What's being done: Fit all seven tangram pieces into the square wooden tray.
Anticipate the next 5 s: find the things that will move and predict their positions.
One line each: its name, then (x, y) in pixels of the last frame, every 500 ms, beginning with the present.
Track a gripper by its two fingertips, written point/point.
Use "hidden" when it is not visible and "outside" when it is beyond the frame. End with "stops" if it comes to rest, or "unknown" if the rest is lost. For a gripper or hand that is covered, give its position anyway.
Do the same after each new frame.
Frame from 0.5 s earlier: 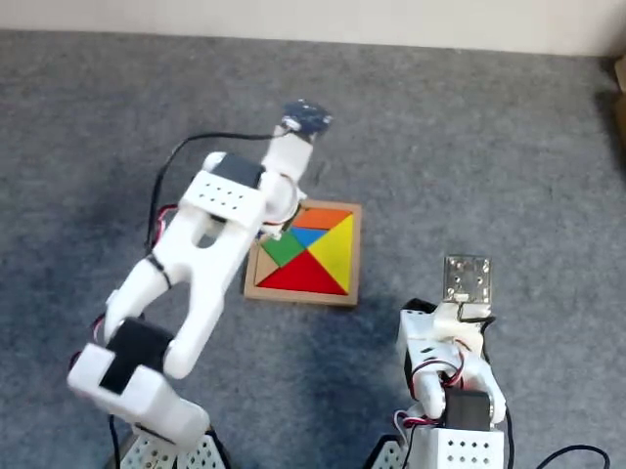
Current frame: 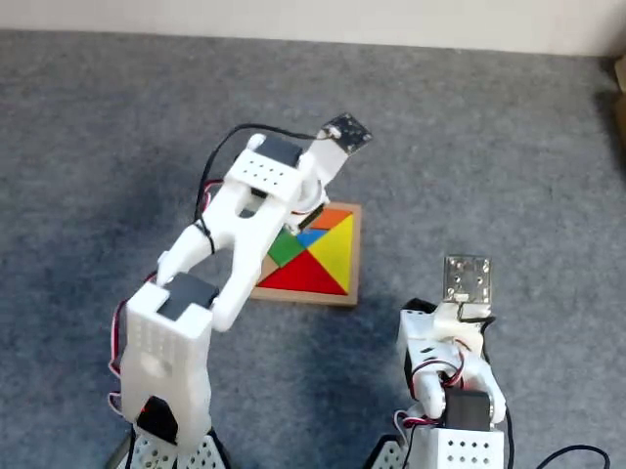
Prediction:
left gripper: (273, 212)/(289, 225) (266, 203)/(281, 215) (260, 193)/(273, 205) (253, 191)/(266, 202) (245, 199)/(259, 210) (232, 244)/(246, 253) (219, 252)/(233, 261) (200, 272)/(214, 278) (189, 289)/(202, 293) (182, 302)/(196, 307) (175, 316)/(189, 320)

